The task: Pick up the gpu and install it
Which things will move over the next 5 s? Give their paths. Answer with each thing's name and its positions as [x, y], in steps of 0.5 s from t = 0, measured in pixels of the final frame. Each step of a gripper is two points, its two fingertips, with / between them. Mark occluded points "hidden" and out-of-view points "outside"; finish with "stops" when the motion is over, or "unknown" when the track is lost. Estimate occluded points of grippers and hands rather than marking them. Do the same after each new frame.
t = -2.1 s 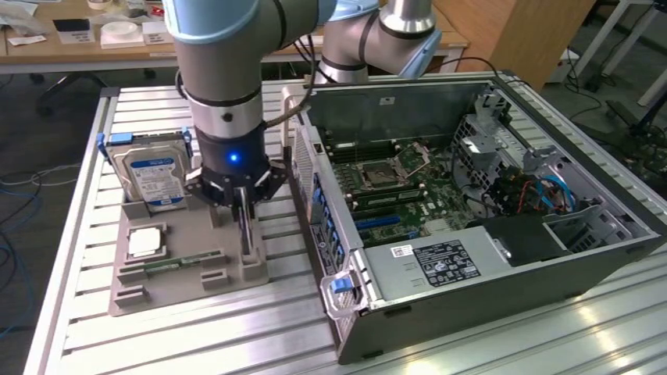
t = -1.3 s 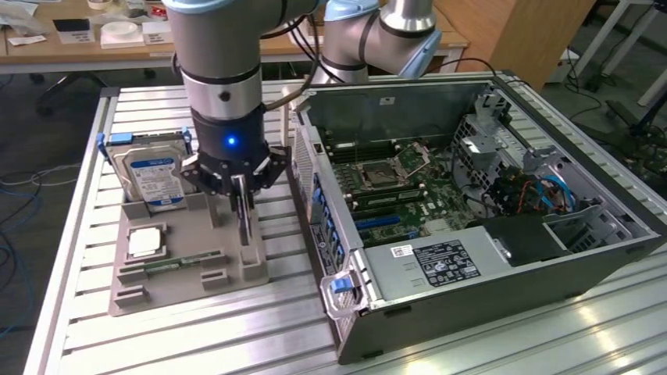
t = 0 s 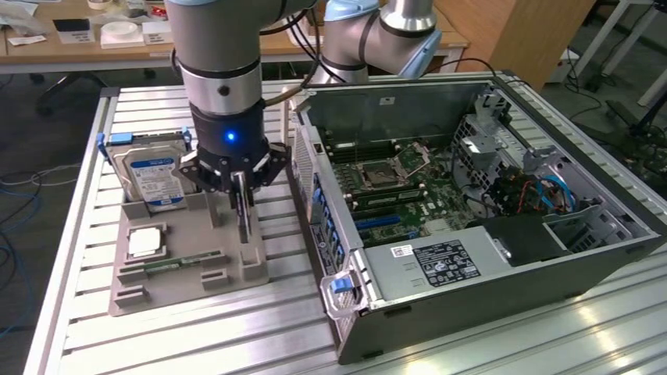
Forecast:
graphics card: [242, 203] [241, 197] [240, 191] [239, 185] [238, 177] [237, 169] [236, 161] [235, 153] [235, 146] [234, 139] [233, 133]
gripper: [248, 203]/[235, 204] [247, 198]/[234, 199] [247, 191]/[233, 193] [246, 184]/[232, 186] [245, 176]/[231, 178] [244, 169]/[230, 170] [244, 161]/[229, 162] [243, 153]/[228, 154] [242, 145]/[227, 147] [241, 137]/[225, 138] [240, 129]/[224, 130]

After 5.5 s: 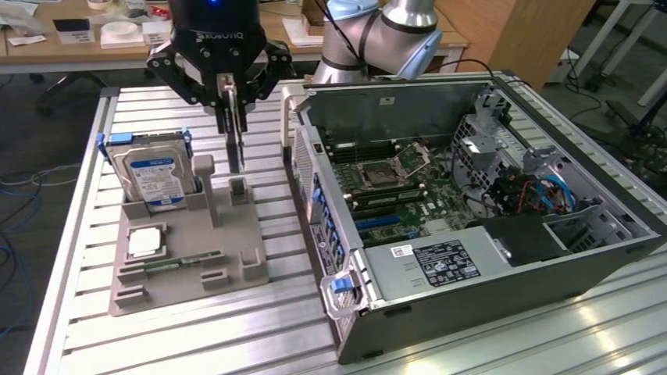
graphics card: [232, 126] [232, 126] [232, 123] [231, 123] [231, 122] [231, 117] [231, 112] [243, 110] [261, 108] [280, 107] [301, 105]
gripper: [240, 128]/[224, 129] [240, 126]/[224, 127] [239, 123]/[223, 124] [239, 123]/[223, 124] [239, 122]/[223, 124] [239, 116]/[222, 117] [239, 113]/[222, 114] [250, 112]/[233, 113] [265, 111]/[250, 112] [284, 110]/[268, 110] [302, 108]/[287, 109]

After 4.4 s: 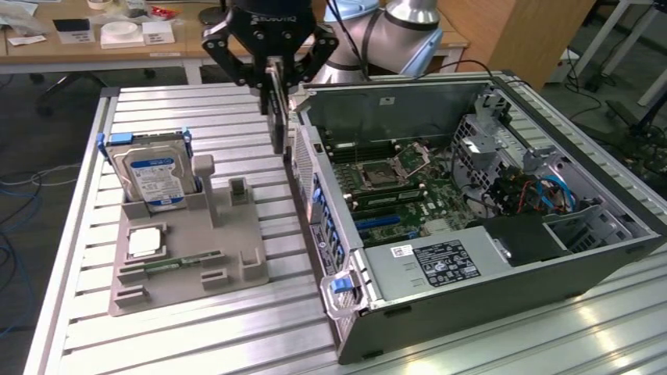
graphics card: [276, 107] [297, 105] [317, 104] [335, 103] [351, 101] [366, 100] [381, 99] [396, 98] [411, 97] [425, 96] [434, 96]
gripper: [280, 110]/[264, 111] [299, 108]/[284, 109] [316, 107]/[302, 108] [334, 106]/[320, 106] [350, 104]/[336, 105] [364, 103]/[350, 104] [380, 102]/[367, 103] [393, 101]/[380, 102] [407, 100]/[395, 101] [422, 99]/[410, 99] [437, 98]/[425, 98]

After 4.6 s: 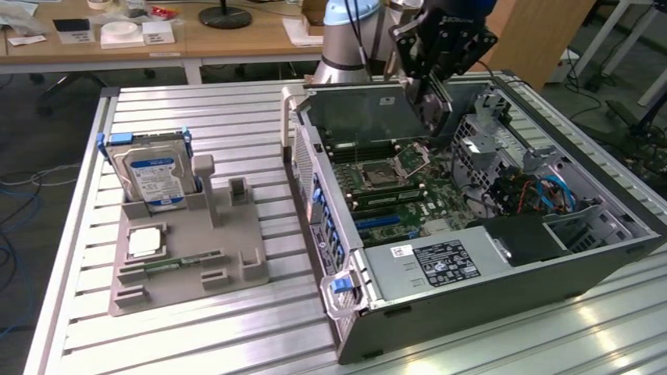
graphics card: [427, 96] [436, 96] [441, 97] [440, 97] [440, 96] [440, 96] [439, 96] [438, 95] stops
gripper: [425, 99]/[413, 99] [439, 97]/[427, 98] [440, 97]/[428, 98] [440, 97]/[428, 98] [440, 97]/[428, 98] [440, 97]/[428, 98] [439, 97]/[428, 98] [438, 97]/[427, 98] stops

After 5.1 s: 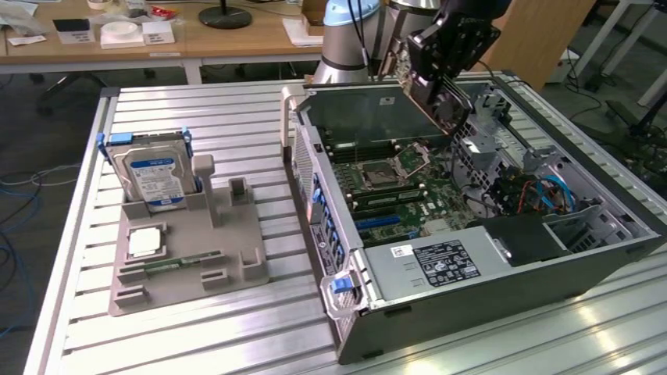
graphics card: [435, 93] [432, 91] [430, 90] [428, 89] [426, 88] [424, 87] [422, 87] stops

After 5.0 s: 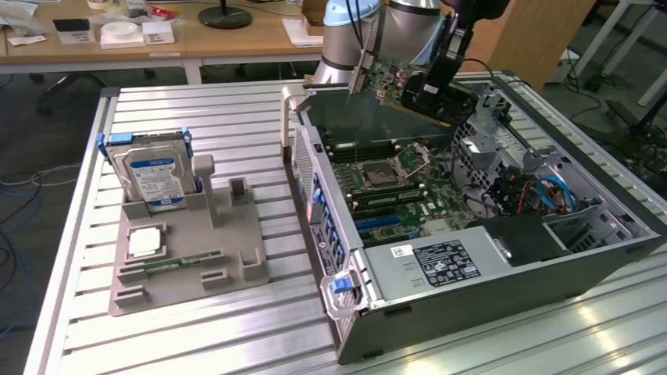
graphics card: [417, 87] [416, 88] [416, 89] [417, 91] [418, 92] [420, 94] [424, 97] [424, 97] [426, 98] stops
gripper: [424, 97]/[422, 104] [423, 98]/[422, 105] [422, 98]/[423, 105] [422, 99]/[423, 106] [424, 100]/[426, 108] [429, 101]/[432, 109] [432, 101]/[435, 109] [432, 101]/[435, 109] stops

